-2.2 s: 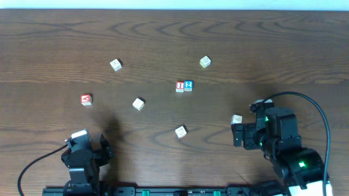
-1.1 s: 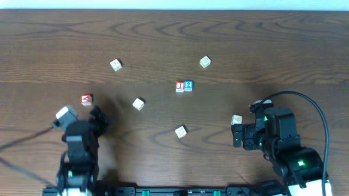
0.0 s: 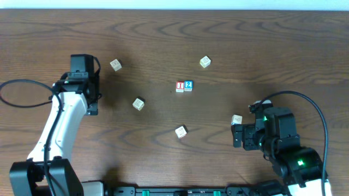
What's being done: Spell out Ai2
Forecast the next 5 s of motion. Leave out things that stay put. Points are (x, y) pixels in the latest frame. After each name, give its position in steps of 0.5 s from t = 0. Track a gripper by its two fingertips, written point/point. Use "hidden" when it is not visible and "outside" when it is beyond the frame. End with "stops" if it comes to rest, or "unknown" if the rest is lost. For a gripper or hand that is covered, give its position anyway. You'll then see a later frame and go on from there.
robot's left gripper: (88, 106)/(90, 83) (86, 108)/(84, 87) (88, 106)/(87, 87) (87, 105)/(86, 90) (88, 107)/(88, 93) (86, 106)/(86, 95) (86, 104)/(86, 98) (86, 100)/(89, 95) (136, 52)/(142, 51) (158, 70)/(164, 71) (164, 80)/(170, 79)

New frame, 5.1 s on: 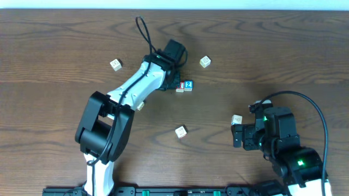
robot's left gripper: (165, 83)/(171, 83) (169, 83)/(175, 83) (169, 84)/(175, 84) (169, 84)/(175, 84) (168, 84)/(176, 84) (166, 82)/(176, 82) (163, 75)/(164, 75) (163, 82)/(163, 82) (164, 85)/(165, 85) stops

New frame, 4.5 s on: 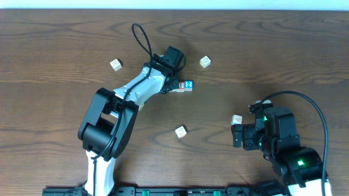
robot's left gripper: (166, 84)/(167, 84) (165, 84)/(165, 84) (136, 64)/(163, 61) (97, 66)/(133, 64) (53, 113)/(92, 109) (64, 133)/(95, 125) (74, 136)/(101, 129) (76, 138)/(103, 131) stops
robot's right gripper: (232, 128)/(261, 125) (232, 128)/(261, 125) (232, 128)/(261, 125) (232, 128)/(261, 125) (232, 128)/(261, 125) (232, 128)/(261, 125) (232, 128)/(261, 125) (232, 128)/(261, 125) (232, 128)/(261, 125) (236, 126)/(266, 124) (253, 125)/(283, 128)

